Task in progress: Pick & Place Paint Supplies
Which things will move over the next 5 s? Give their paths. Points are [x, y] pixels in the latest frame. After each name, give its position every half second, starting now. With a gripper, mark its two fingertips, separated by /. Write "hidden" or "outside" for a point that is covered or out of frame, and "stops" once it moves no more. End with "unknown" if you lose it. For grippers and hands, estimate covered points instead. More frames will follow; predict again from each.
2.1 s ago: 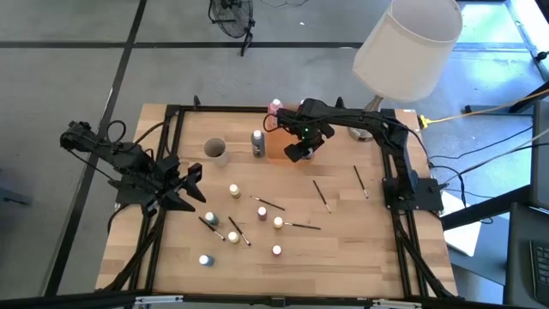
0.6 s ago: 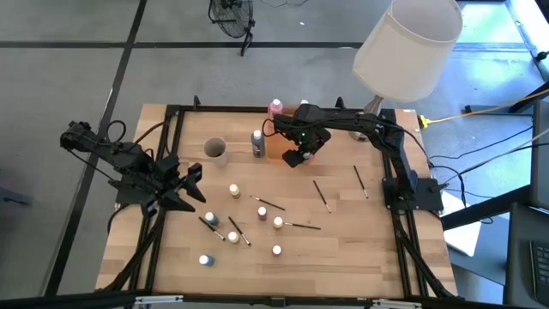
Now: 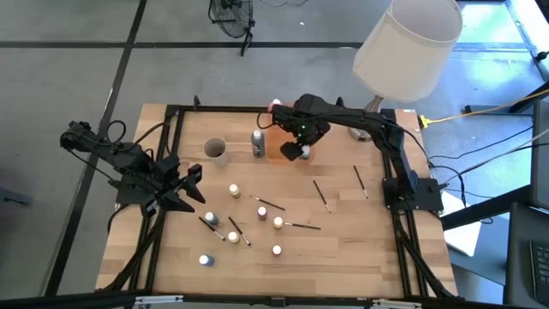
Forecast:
robot's right gripper: [300, 155]/[311, 146] [292, 160]/[303, 151] [301, 193]/[311, 183] [312, 209]/[321, 197] [325, 219]/[334, 207] [328, 219]/[336, 208] [335, 209]/[342, 197] [329, 207]/[337, 199] [325, 208]/[335, 202] [324, 213]/[334, 206] [327, 219]/[337, 211]

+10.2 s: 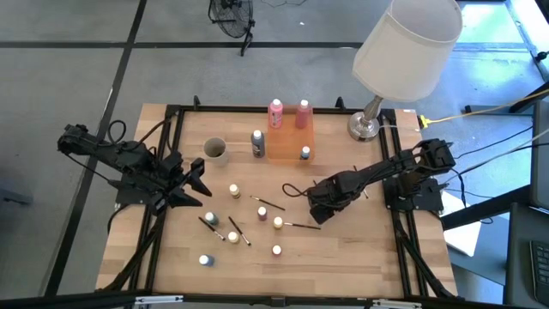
black-handled paintbrush: [323, 197] [323, 197] [323, 197] [323, 197] [323, 197] hidden [319, 197] hidden [281, 173] [269, 160] [248, 142]
robot's left gripper: [211, 196]/[203, 205] [211, 196]/[203, 205] [211, 196]/[203, 205] [211, 196]/[203, 205] [211, 196]/[203, 205] [211, 195]/[203, 204] [212, 194]/[204, 204] [212, 192]/[204, 201] [211, 190]/[203, 200] [213, 158]/[210, 168] [210, 142]/[209, 153]
robot's right gripper: [328, 211]/[334, 207] [328, 210]/[333, 206] [329, 210]/[333, 207] [330, 211]/[334, 209] [331, 215]/[335, 213] [333, 217]/[334, 216] [333, 214]/[333, 214] [328, 214]/[328, 214] [315, 205]/[315, 205] [282, 170]/[282, 170] [259, 164]/[259, 164]

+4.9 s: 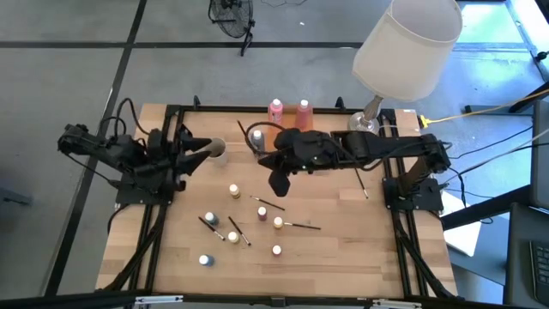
black-handled paintbrush: [249, 141] [245, 151] [241, 154] [237, 156] [236, 157] [236, 157] [235, 157] [234, 156] [230, 153] [212, 148] [194, 142]
robot's left gripper: [211, 141]/[210, 152] [212, 142]/[214, 156] [227, 144]/[228, 152] [235, 152]/[233, 157] [236, 147]/[235, 152] [241, 150]/[239, 154] [240, 152]/[239, 153] [241, 153]/[241, 153] [233, 144]/[233, 145] [205, 136]/[205, 137] [199, 145]/[199, 145]
robot's right gripper: [259, 162]/[259, 162] [258, 175]/[258, 175] [253, 178]/[253, 178] [250, 182]/[250, 182] [248, 182]/[248, 182] [248, 182]/[248, 182] [248, 183]/[248, 183] [248, 183]/[248, 182] [247, 183]/[248, 173] [248, 189]/[246, 172] [249, 194]/[246, 175]

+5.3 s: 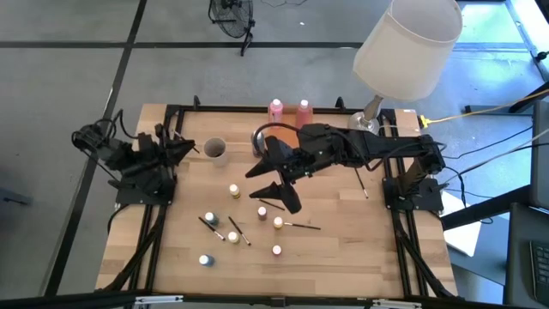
black-handled paintbrush: [184, 139] [196, 146] [202, 143] stops
robot's left gripper: [195, 143]/[196, 143] [203, 145]/[203, 145] [207, 142]/[207, 143] [209, 139]/[209, 139] [212, 142]/[212, 143] [211, 139]/[211, 139] [212, 139]/[212, 140] stops

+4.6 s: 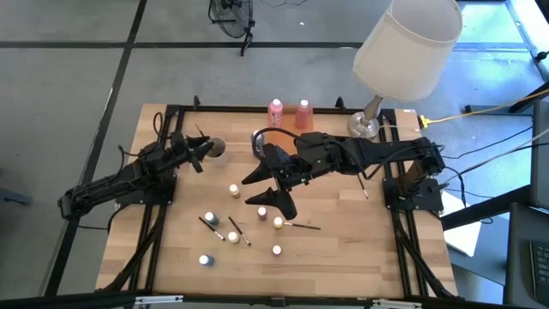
black-handled paintbrush: [205, 140] [206, 143] [208, 146] [210, 150] stops
robot's left gripper: [210, 137]/[214, 143] [209, 136]/[213, 142] [203, 127]/[206, 133] [204, 131]/[203, 135] [207, 139]/[204, 143] [207, 144]/[205, 148] [208, 152]/[205, 157] [210, 160]/[205, 165] stops
robot's right gripper: [245, 202]/[242, 183] [246, 202]/[243, 184] [246, 202]/[243, 184] [274, 236]/[259, 221] [289, 237]/[289, 225] [285, 210]/[293, 199] [278, 227]/[286, 216] [277, 228]/[287, 218] [277, 227]/[288, 219] [275, 224]/[285, 215] [274, 225]/[284, 216]

